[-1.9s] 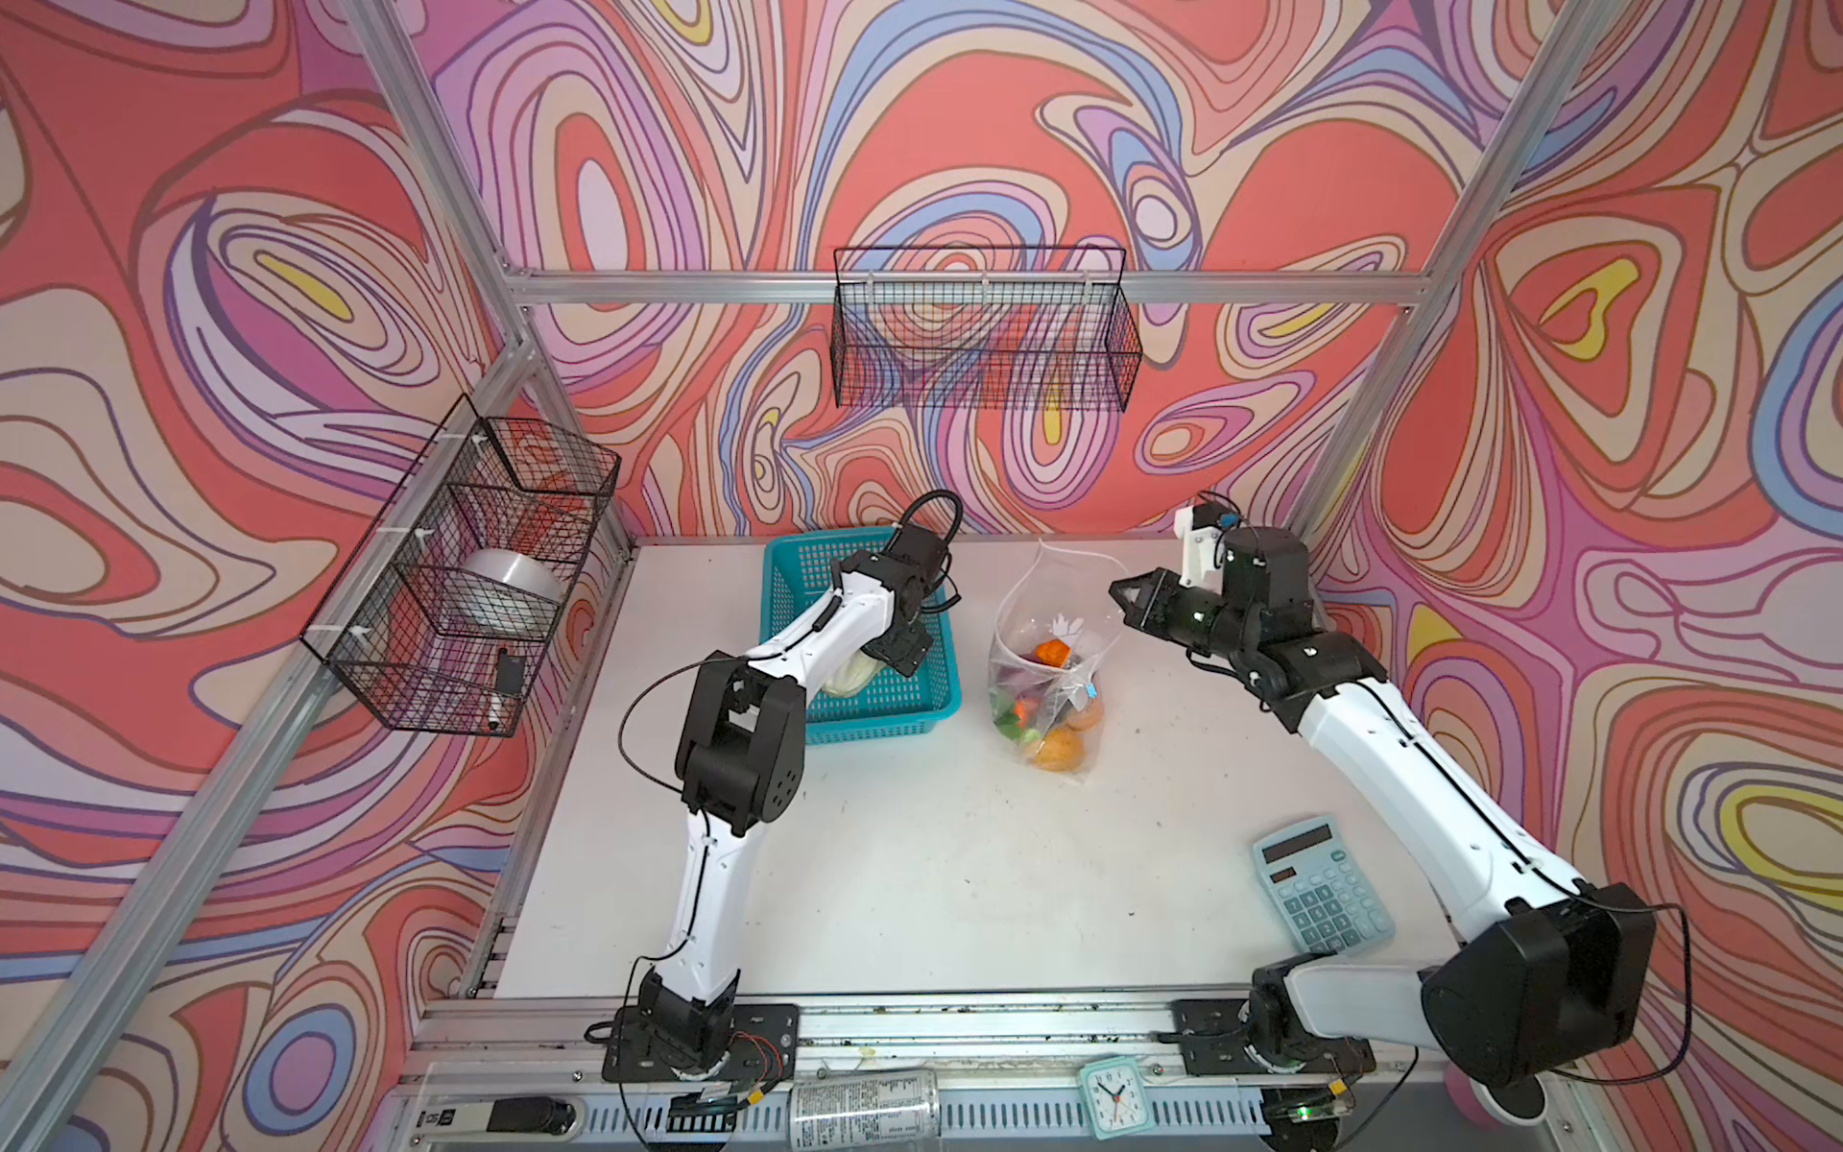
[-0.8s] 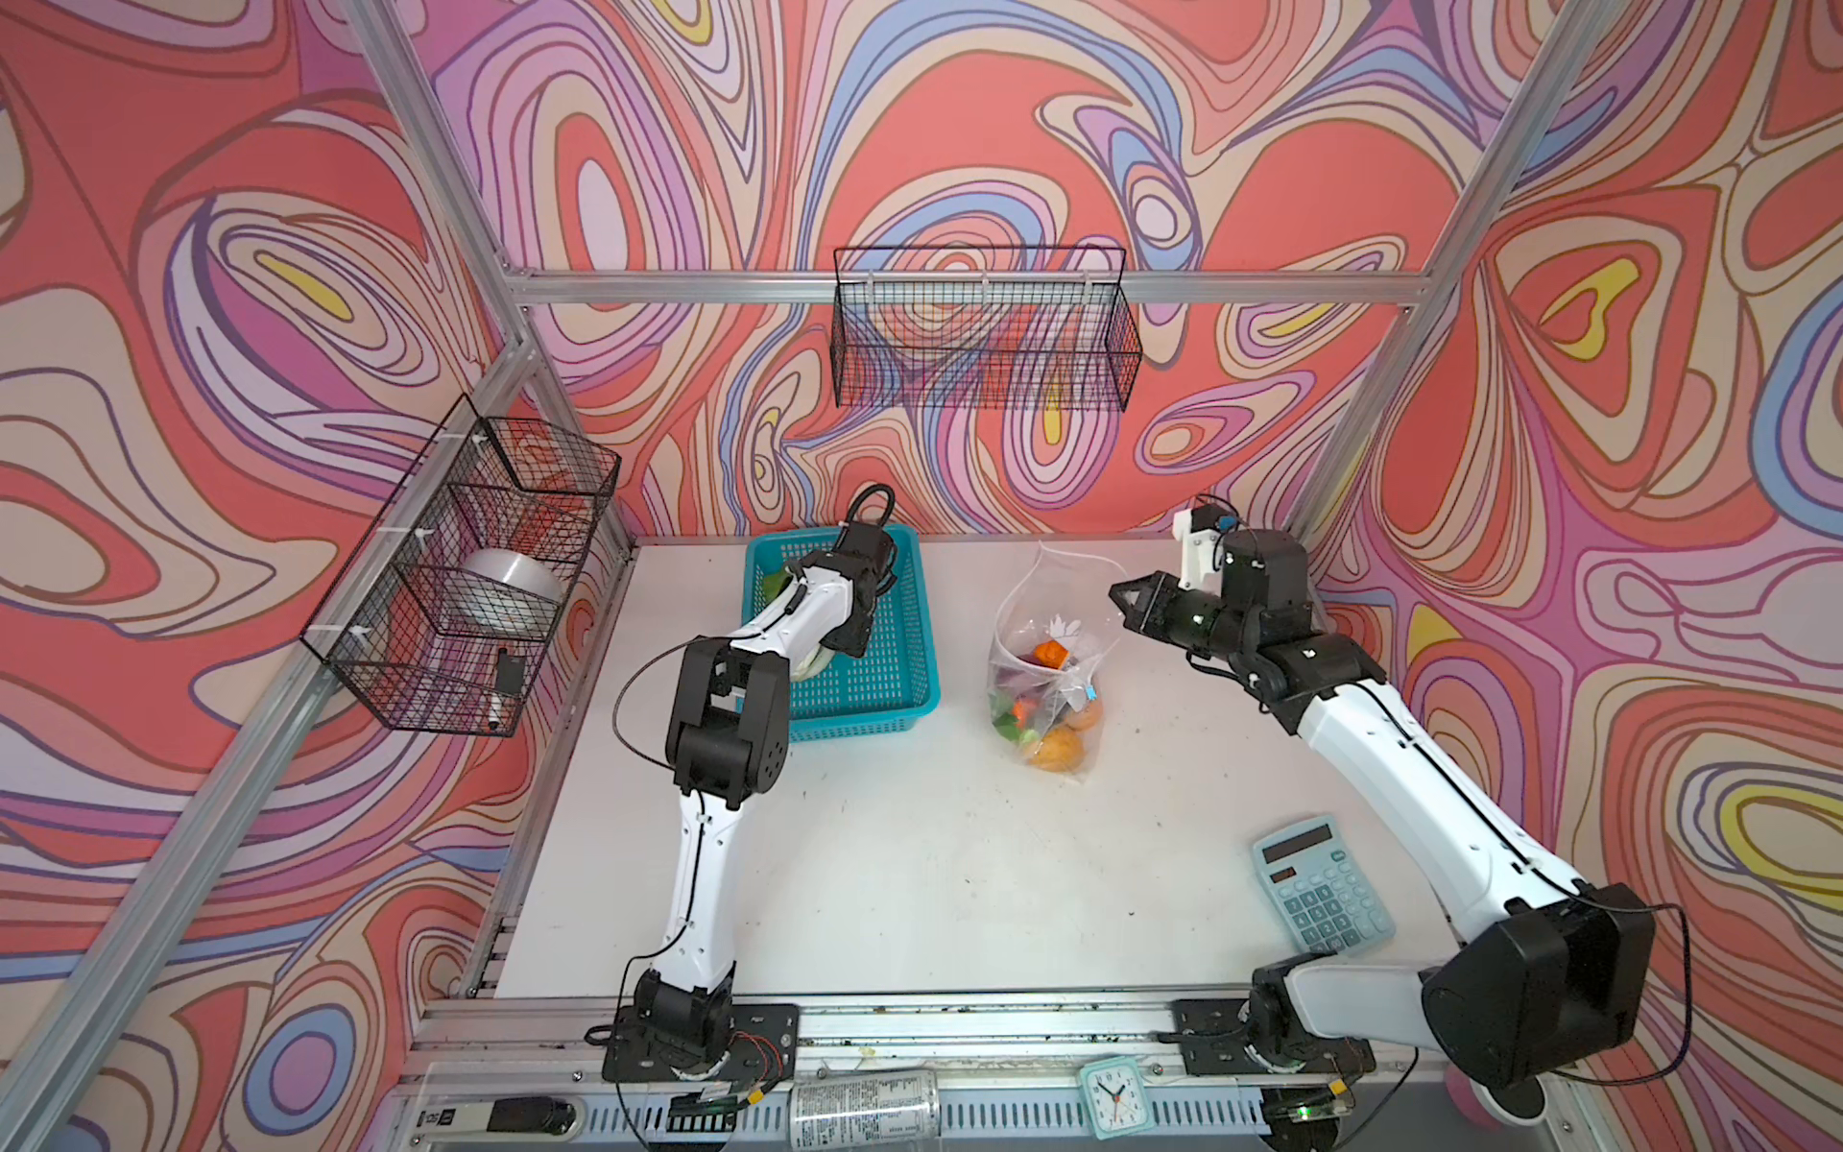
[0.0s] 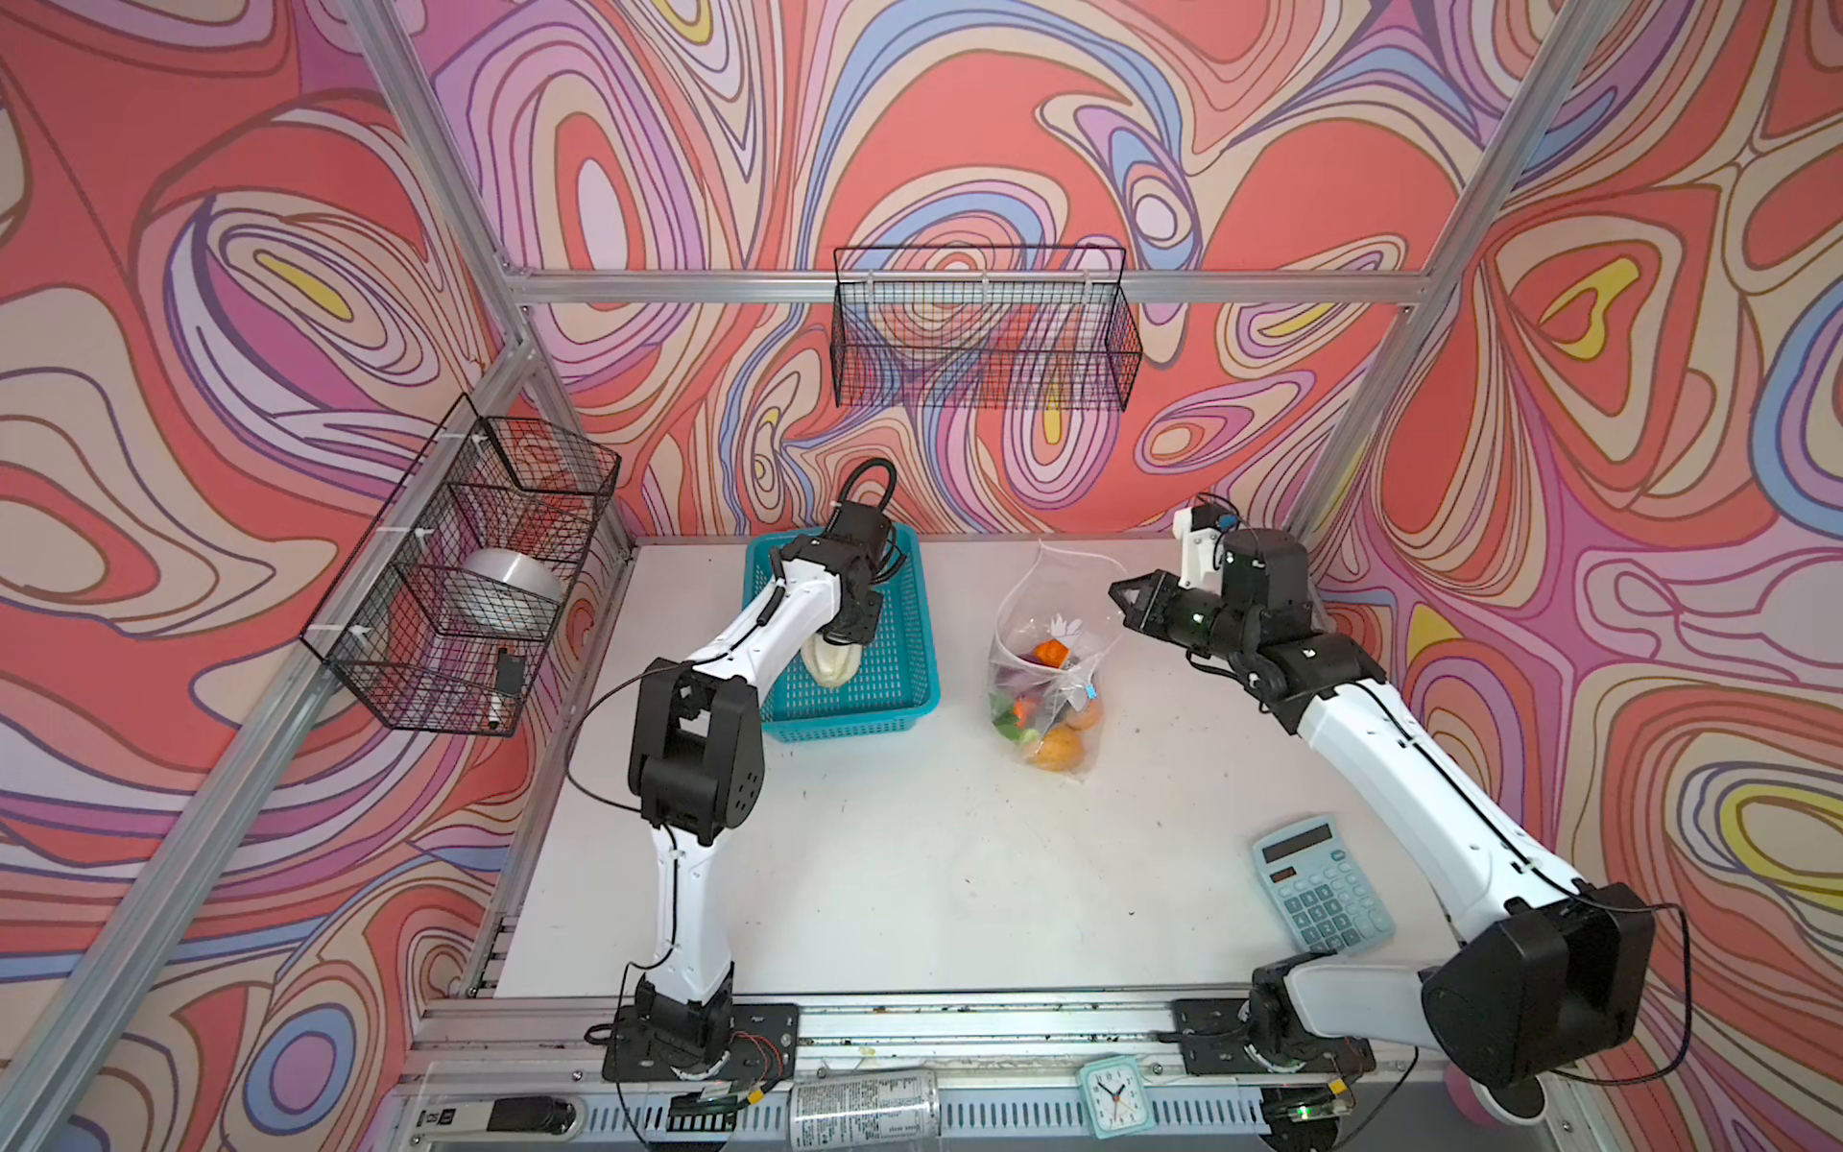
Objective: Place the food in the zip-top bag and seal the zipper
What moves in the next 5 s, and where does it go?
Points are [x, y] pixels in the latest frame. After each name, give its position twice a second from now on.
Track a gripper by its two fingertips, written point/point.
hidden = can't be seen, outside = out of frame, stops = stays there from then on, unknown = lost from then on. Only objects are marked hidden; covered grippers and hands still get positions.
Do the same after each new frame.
green and white napa cabbage: [829, 634] [842, 642] [843, 645] [839, 643] [862, 613] [902, 564] [942, 516] [1063, 541] [1083, 570] [1078, 585] [1075, 615]
clear zip-top bag with produce: [1054, 665] [1054, 665] [1054, 665] [1054, 665] [1054, 665] [1054, 665] [1054, 665] [1054, 665] [1063, 668] [1085, 671] [1092, 670]
robot's left gripper: [821, 621]/[854, 629] [829, 655]/[869, 655] [800, 658]/[864, 659] [803, 654]/[866, 654] [815, 651]/[844, 652] [813, 575]/[842, 573] [917, 528]/[941, 529] [1046, 555]/[1066, 560] [1058, 581]/[1084, 589] [1052, 591]/[1082, 602] [1041, 599]/[1113, 635]

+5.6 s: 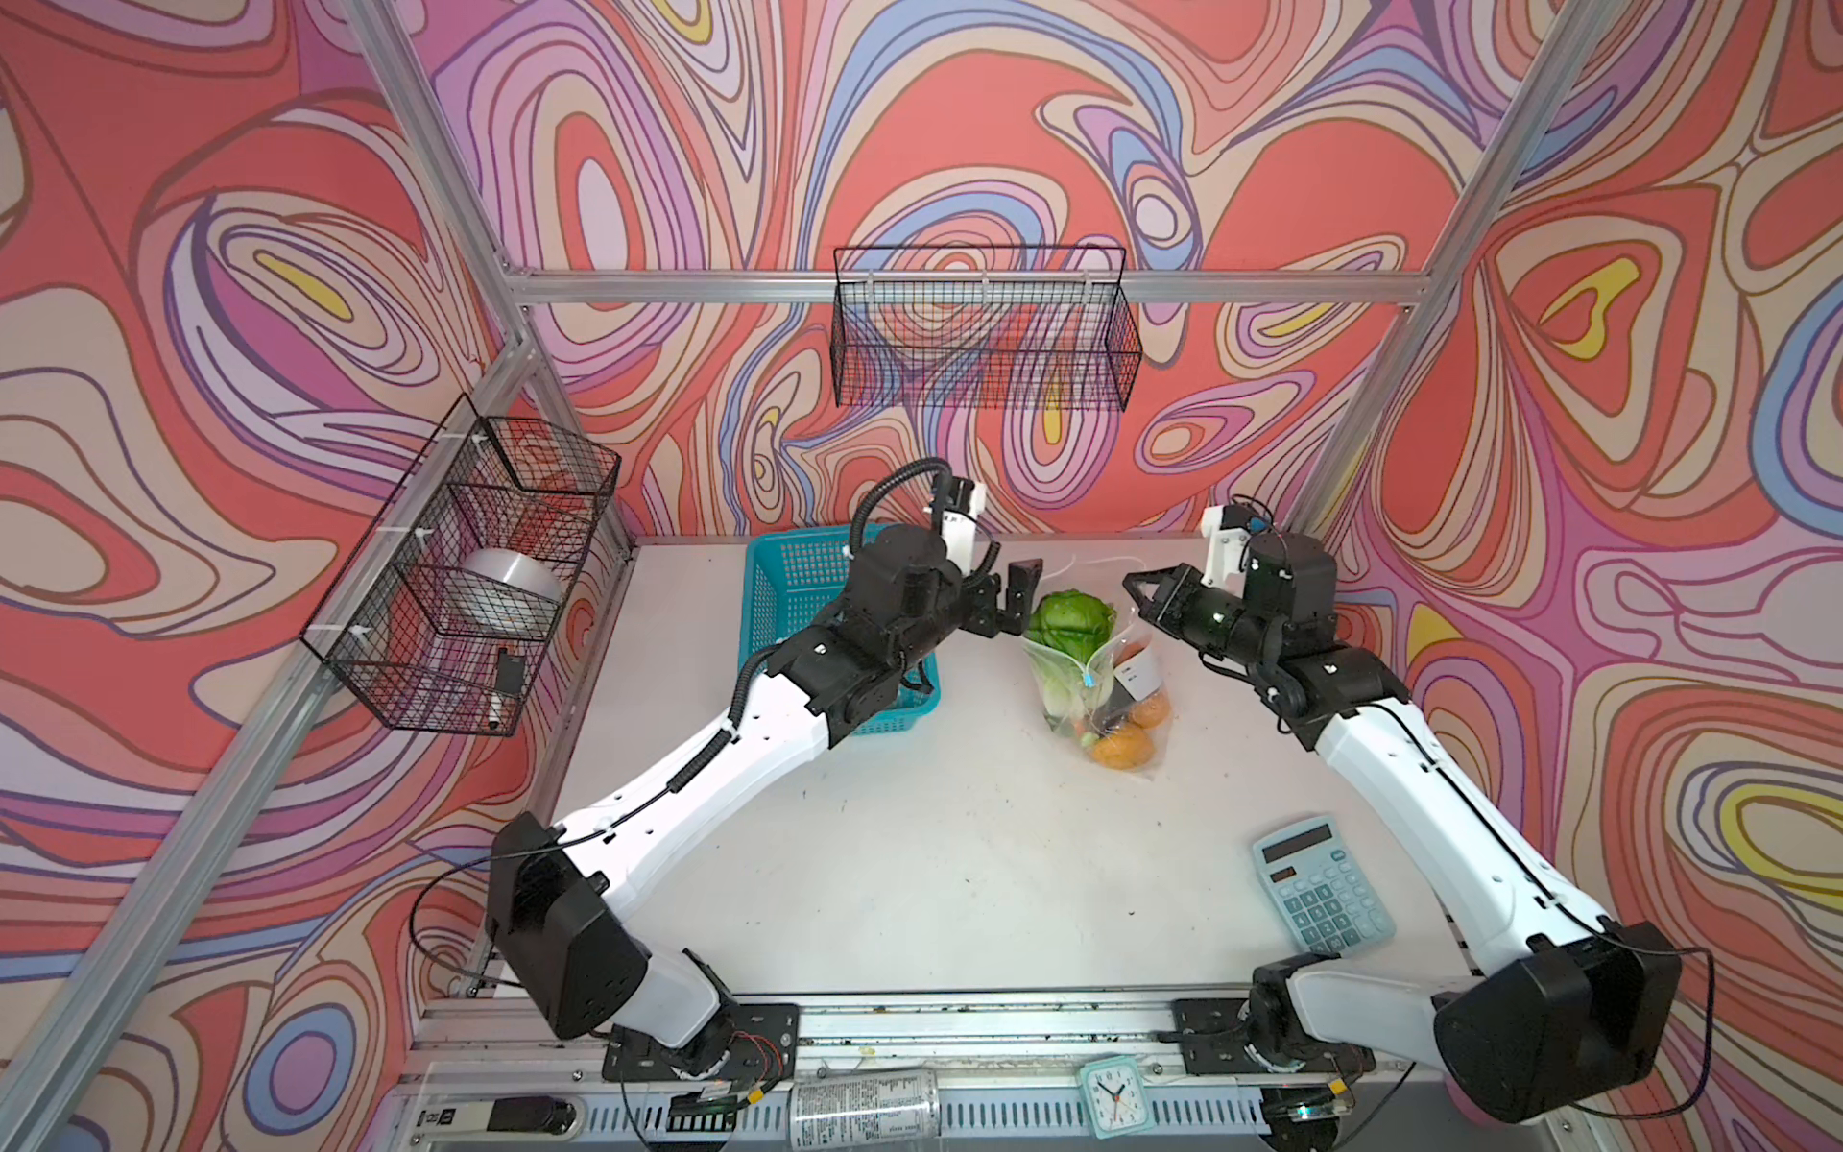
clear zip-top bag with produce: [1097, 668] [1097, 666] [1098, 665] [1103, 665] [1103, 658] [1085, 649] [1079, 678] [1077, 692] [1077, 694] [1065, 691] [1048, 687]
robot's left gripper: [969, 548]/[1044, 568] [1021, 704]/[1081, 736] [1084, 662]/[1133, 683] [1086, 643]/[1089, 644] [1070, 595]/[1072, 596] [1065, 580]/[1067, 582] [1065, 608]/[1067, 610] [1070, 611]/[1072, 613] [1071, 612]/[1074, 614] [1068, 588]/[1070, 590] [1019, 554]/[1073, 603]
robot's right gripper: [1128, 579]/[1129, 579] [1131, 578]/[1132, 578] [1133, 574]/[1134, 575] [1136, 575]/[1136, 575] [1138, 565]/[1138, 565] [1156, 580]/[1157, 581] [1138, 555]/[1178, 559] [1088, 615]/[1121, 573] [1083, 636]/[1095, 613] [1088, 609]/[1088, 609] [1057, 614]/[1058, 614]

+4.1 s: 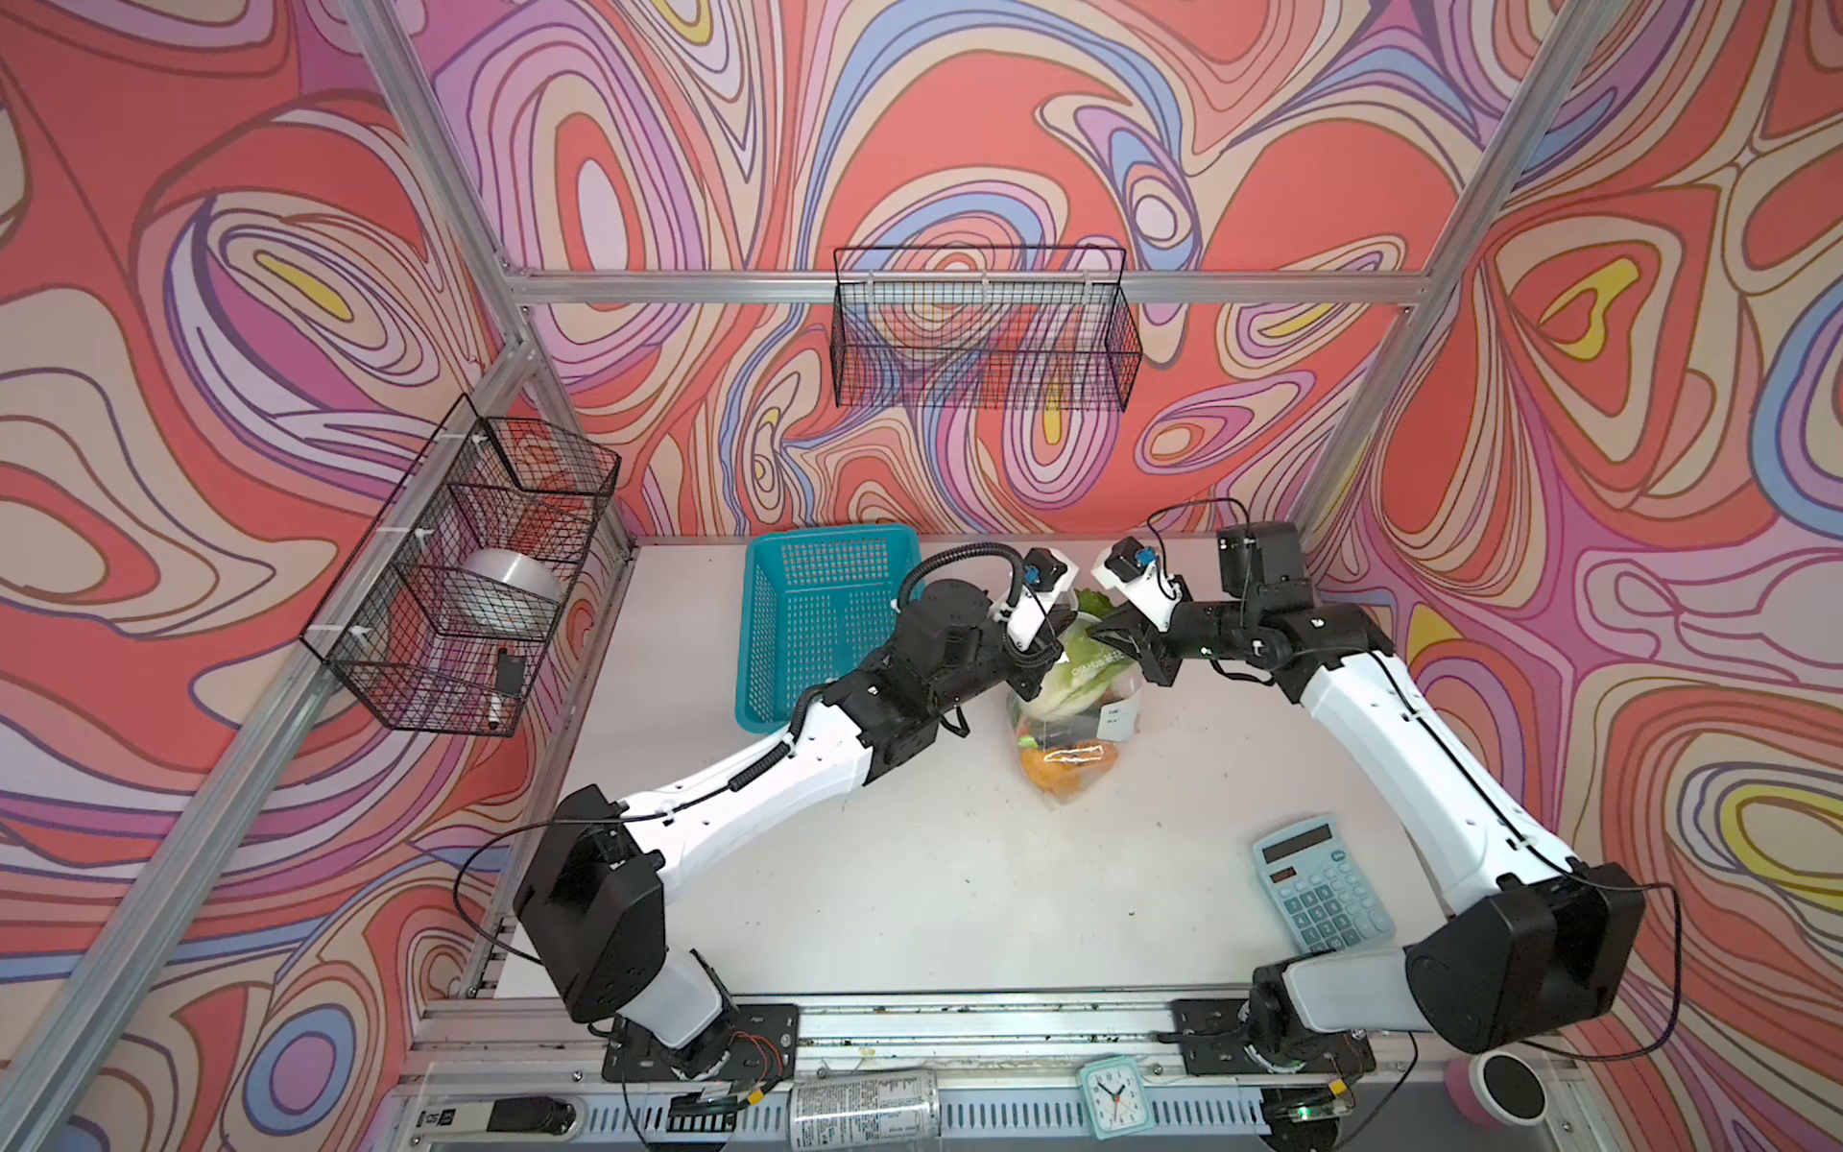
robot's left gripper: [1071, 612]/[1073, 614] [1069, 569]/[1072, 571] [984, 553]/[1044, 602] [1008, 580]/[1030, 604] [1044, 577]/[1052, 586] [1054, 593]/[1059, 599] [1051, 588]/[1068, 610] [1057, 606]/[1063, 613] stops
robot's right gripper: [1089, 632]/[1091, 628] [1087, 591]/[1087, 591] [1058, 610]/[1058, 609] [1059, 605]/[1060, 605] [1060, 606]/[1061, 606] [1061, 607]/[1061, 606] [1062, 608]/[1062, 608] [1068, 612]/[1068, 612] [1067, 607]/[1083, 591] [1071, 566]/[1085, 543] [1057, 599]/[1067, 579]

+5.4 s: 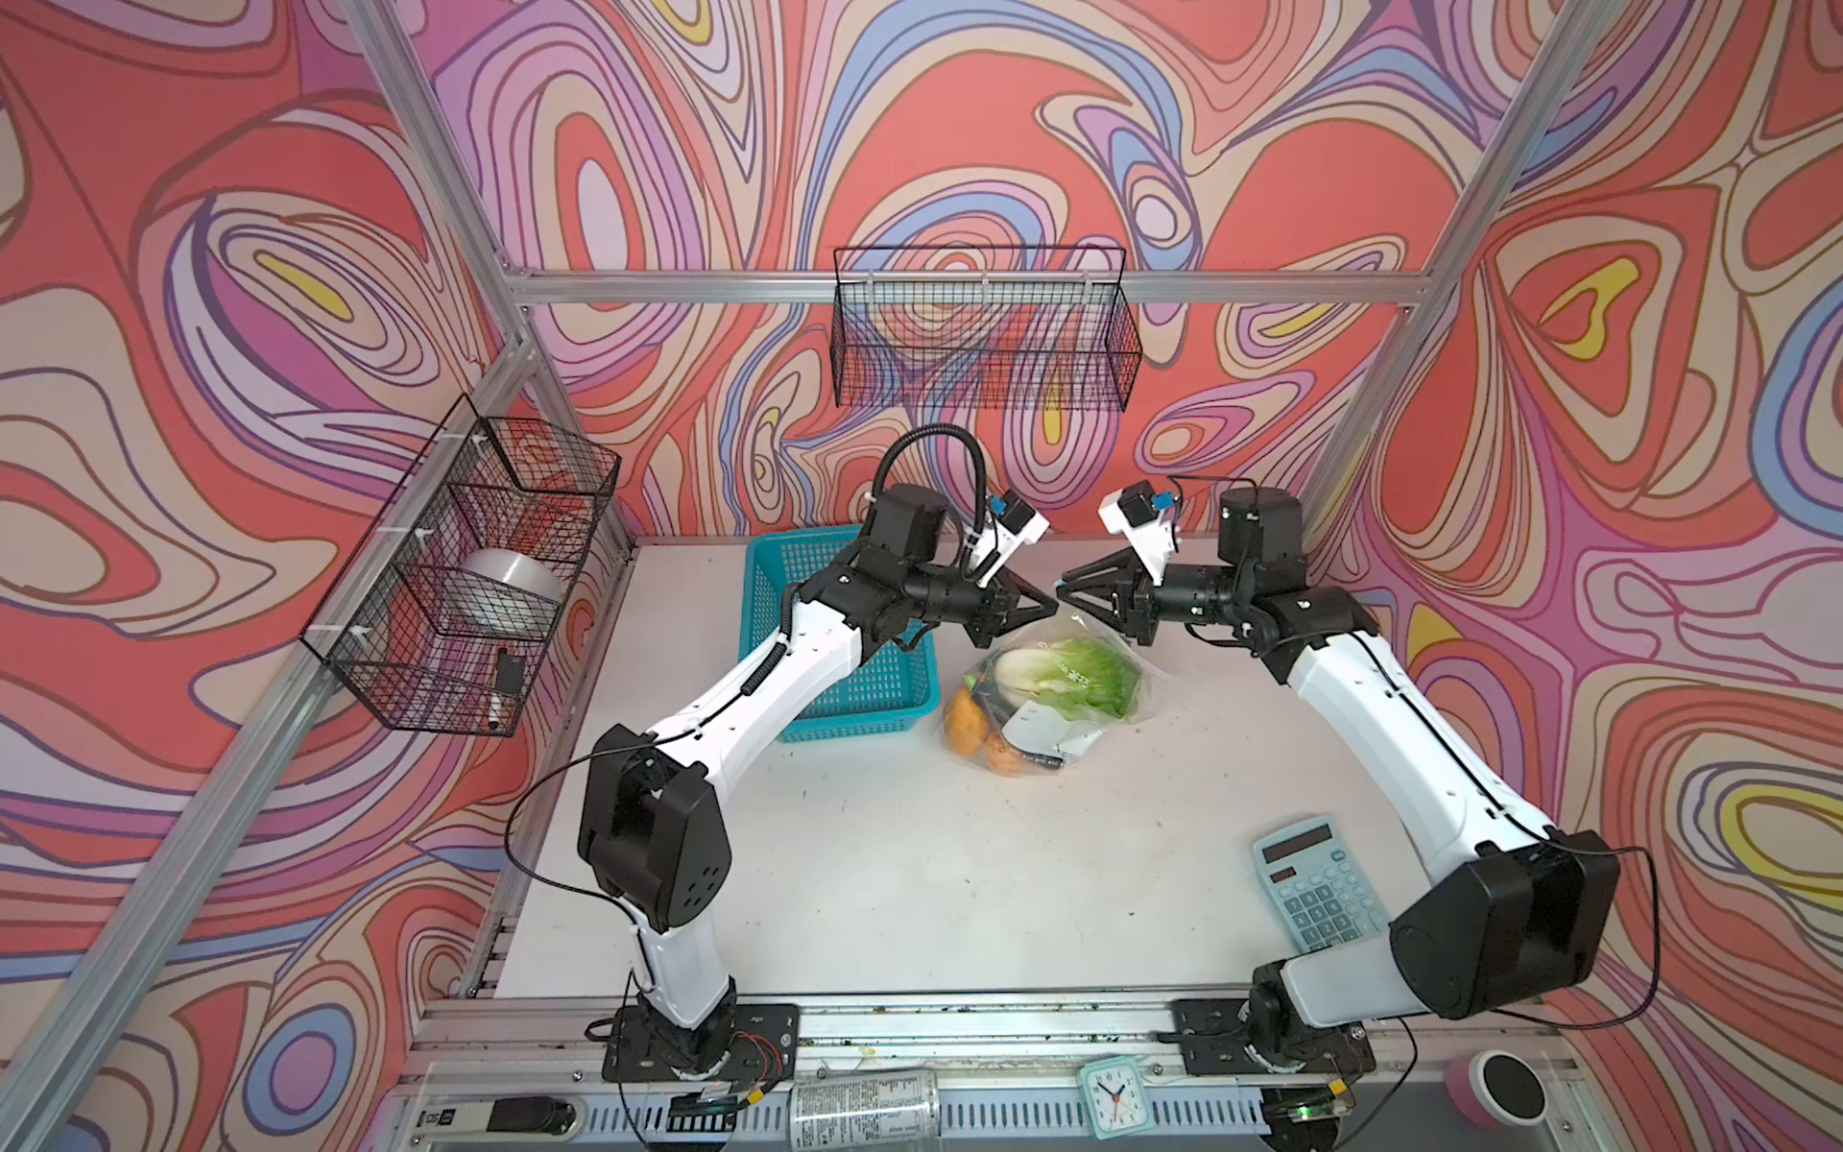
green and white napa cabbage: [1065, 677] [1065, 677] [1063, 677] [1060, 679] [1060, 678] [1062, 677] [1054, 675] [1049, 674] [1046, 674] [1038, 649] [1032, 635]
clear zip-top bag with produce: [1048, 688] [1048, 688] [1046, 688] [1041, 688] [1037, 686] [1037, 679] [1033, 670] [1031, 667] [1031, 666] [1026, 649] [1022, 639]
robot's left gripper: [1056, 609]/[1057, 610] [1054, 608]/[1054, 609] [1051, 608]/[1051, 608] [1051, 607]/[1051, 608] [1047, 603]/[1047, 604] [1023, 578]/[1023, 579] [992, 554]/[993, 554] [985, 550]/[985, 550] [982, 549]/[982, 550] [967, 540]/[968, 540] [981, 545]/[982, 546]
robot's right gripper: [1059, 592]/[1064, 581] [1059, 593]/[1064, 582] [1061, 598]/[1063, 595] [1067, 610]/[1069, 608] [1071, 610]/[1073, 607] [1082, 611]/[1084, 608] [1104, 638]/[1107, 636] [1128, 678]/[1131, 676] [1143, 694]/[1147, 693] [1122, 686]/[1168, 669] [1129, 653]/[1164, 653]

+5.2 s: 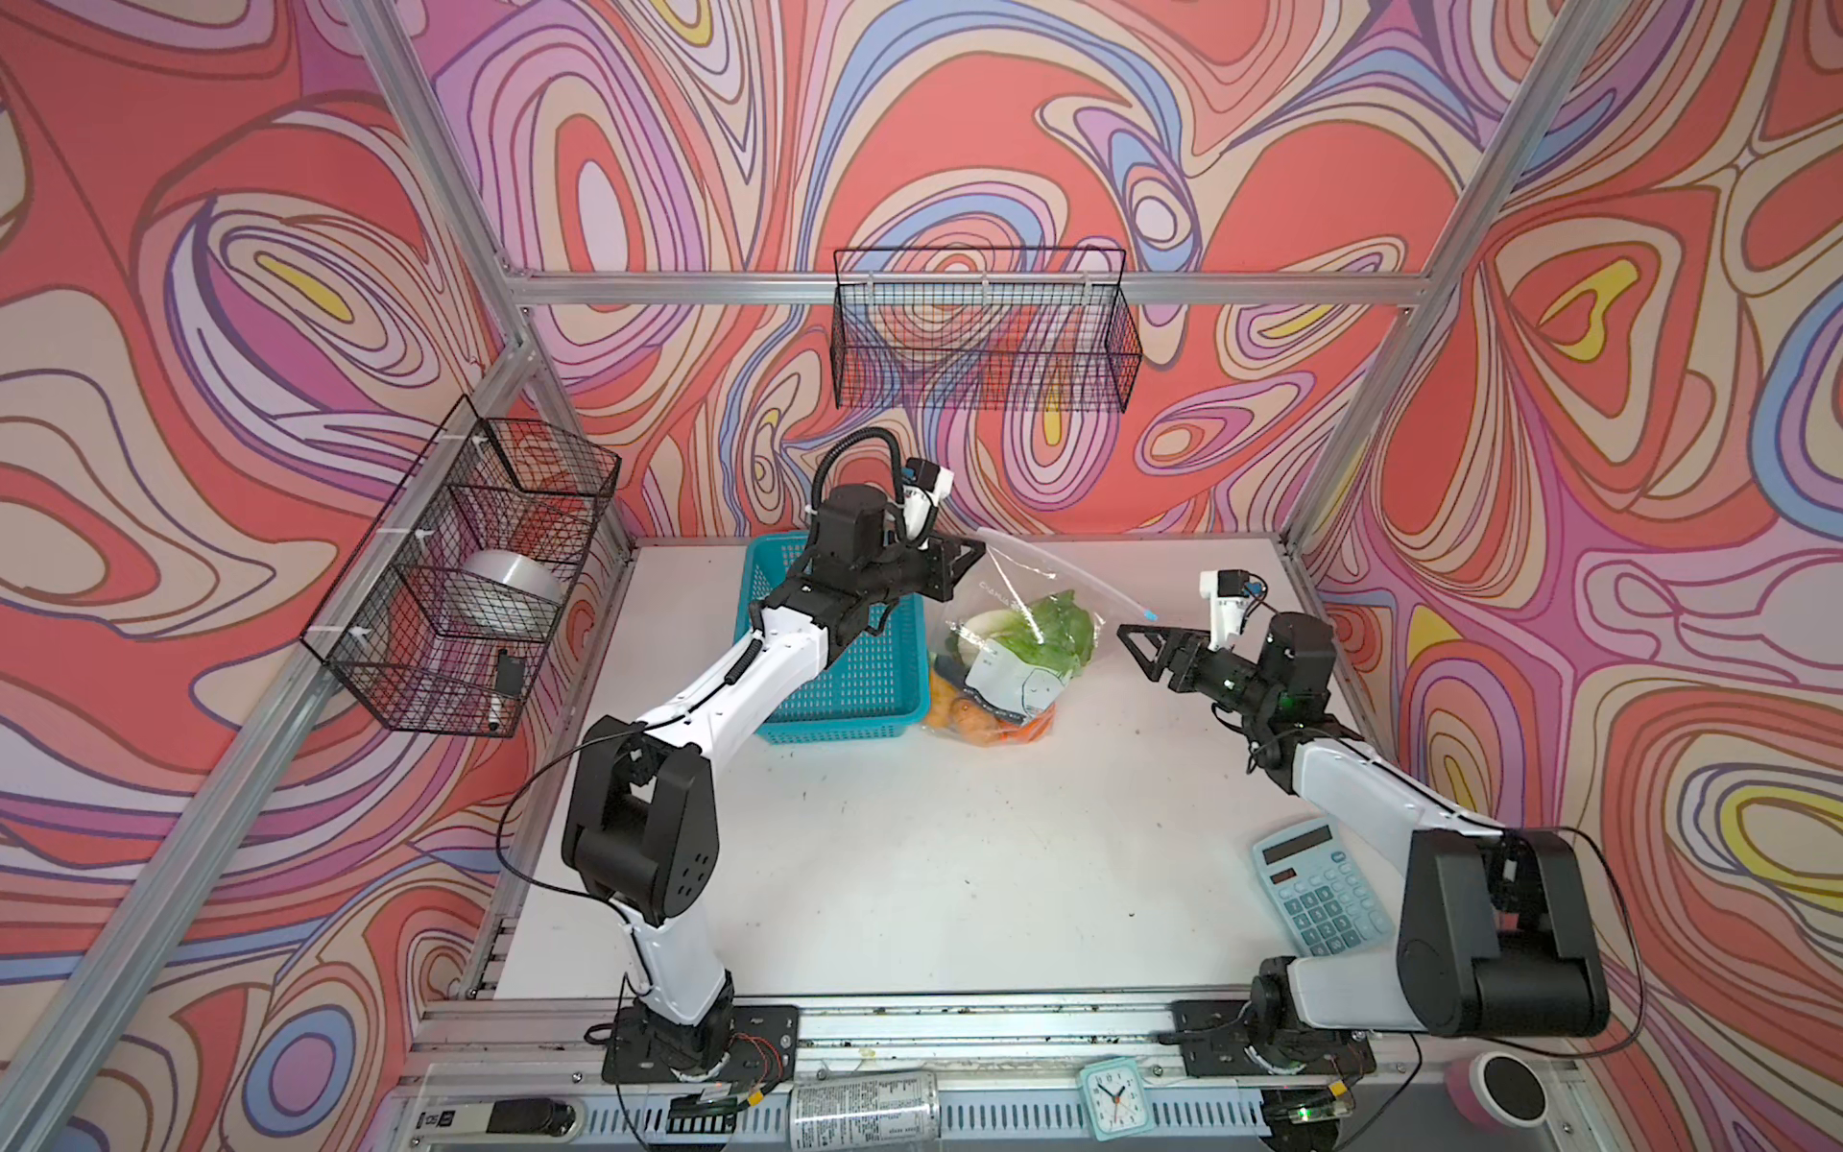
green and white napa cabbage: [1031, 636] [1028, 635] [1027, 632] [1058, 629] [1082, 663] [1077, 723] [1083, 671] stops
clear zip-top bag with produce: [1022, 639] [1021, 641] [1019, 642] [1052, 642] [1076, 680] [1068, 743] [1077, 697] stops
robot's left gripper: [984, 547]/[984, 547] [985, 550]/[985, 550] [988, 551]/[989, 552] [985, 558]/[985, 559] [1014, 644]/[1015, 644] [1012, 622]/[1013, 622] [949, 576]/[1012, 578] [785, 625]/[859, 620] [658, 702]/[735, 680] [642, 728]/[716, 703] [682, 685]/[755, 672]
robot's right gripper: [1122, 628]/[1147, 631] [1110, 612]/[1123, 621] [1106, 606]/[1110, 613] [1125, 588]/[1125, 589] [1169, 649]/[1170, 649] [1153, 658]/[1153, 658] [1134, 617]/[1135, 618] [1145, 572]/[1173, 585] [1191, 686]/[1235, 698] [1182, 668]/[1237, 677] [1180, 666]/[1246, 677]

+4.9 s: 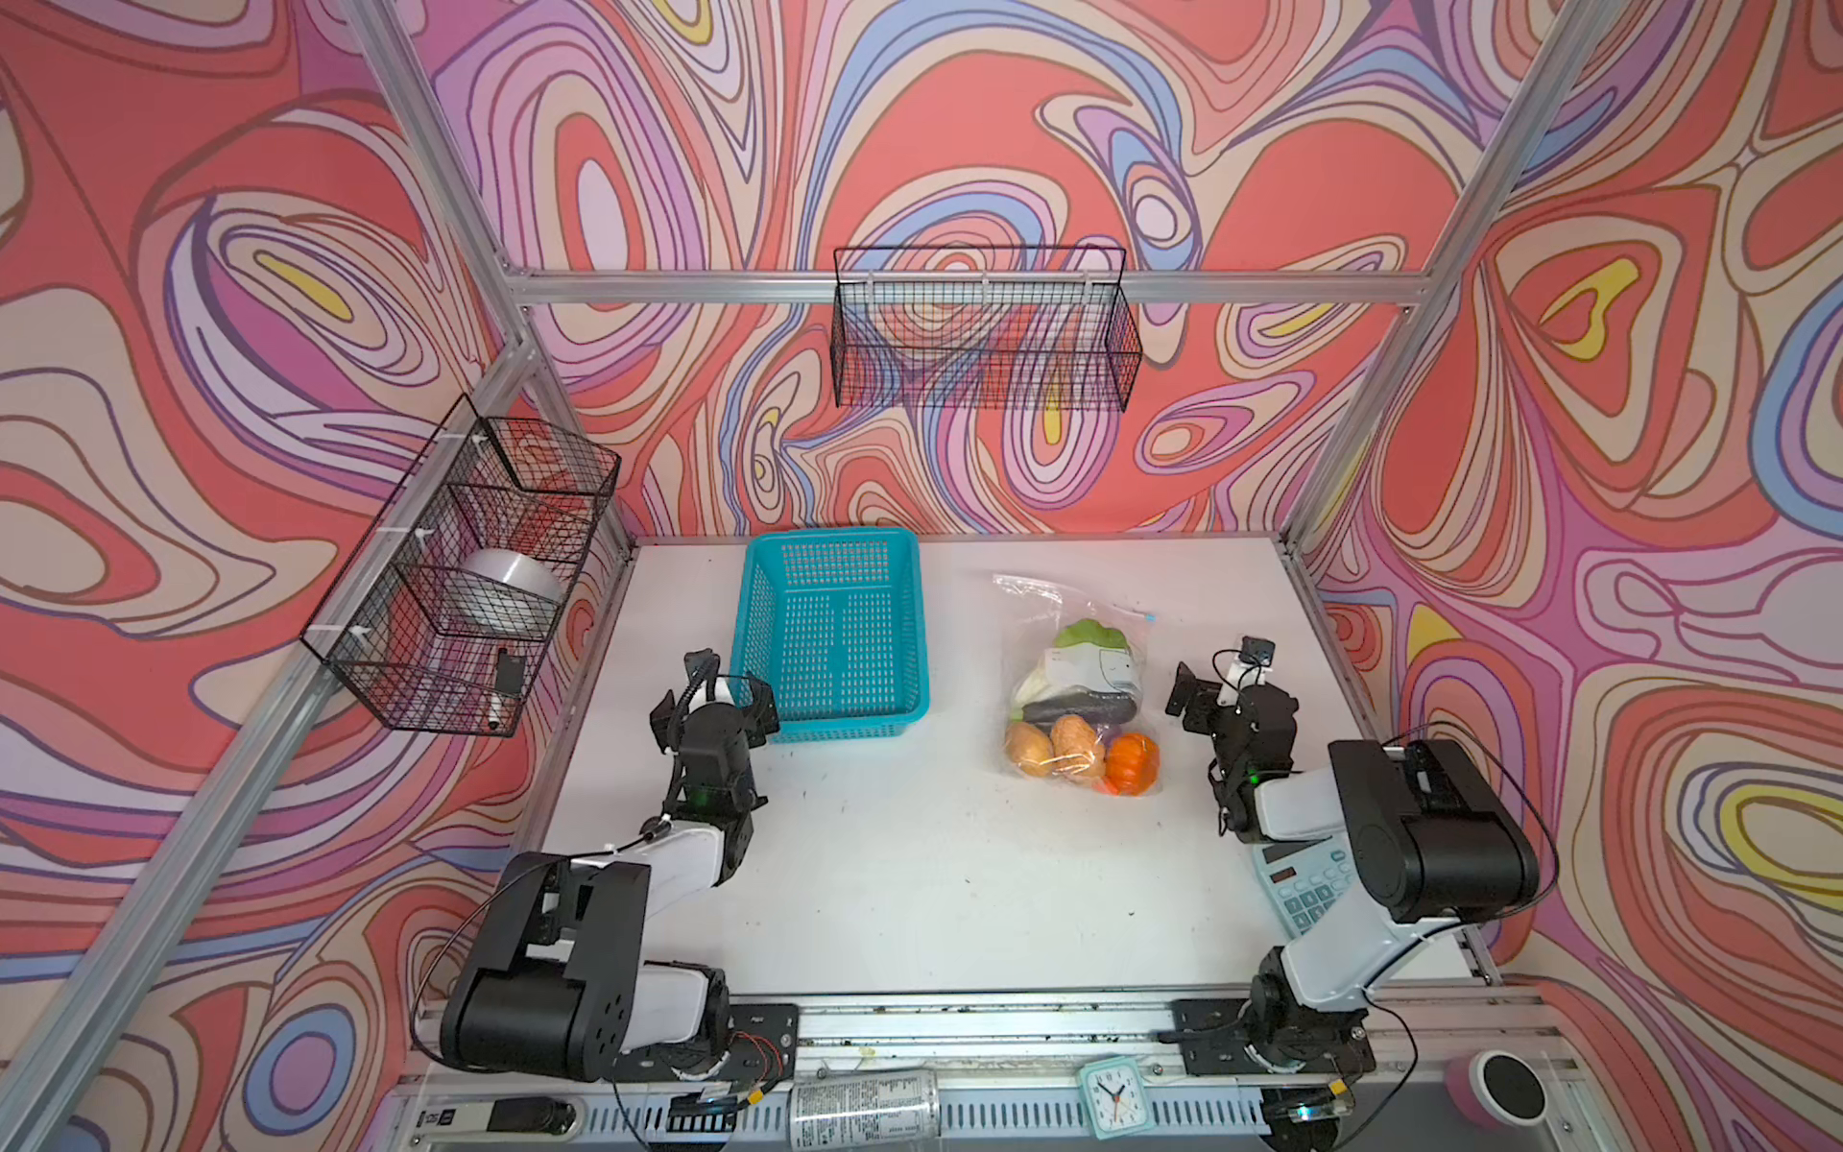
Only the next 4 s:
teal plastic basket: [832, 634] [835, 636] [835, 643] [824, 660] [824, 660] [835, 657] [933, 642] stops
robot's left gripper: [674, 693]/[748, 677] [702, 683]/[773, 678] [705, 684]/[775, 681] [677, 693]/[751, 681] [666, 681]/[737, 662] [759, 666]/[805, 651] [789, 628]/[851, 620] [682, 712]/[751, 696] [706, 730]/[774, 726]

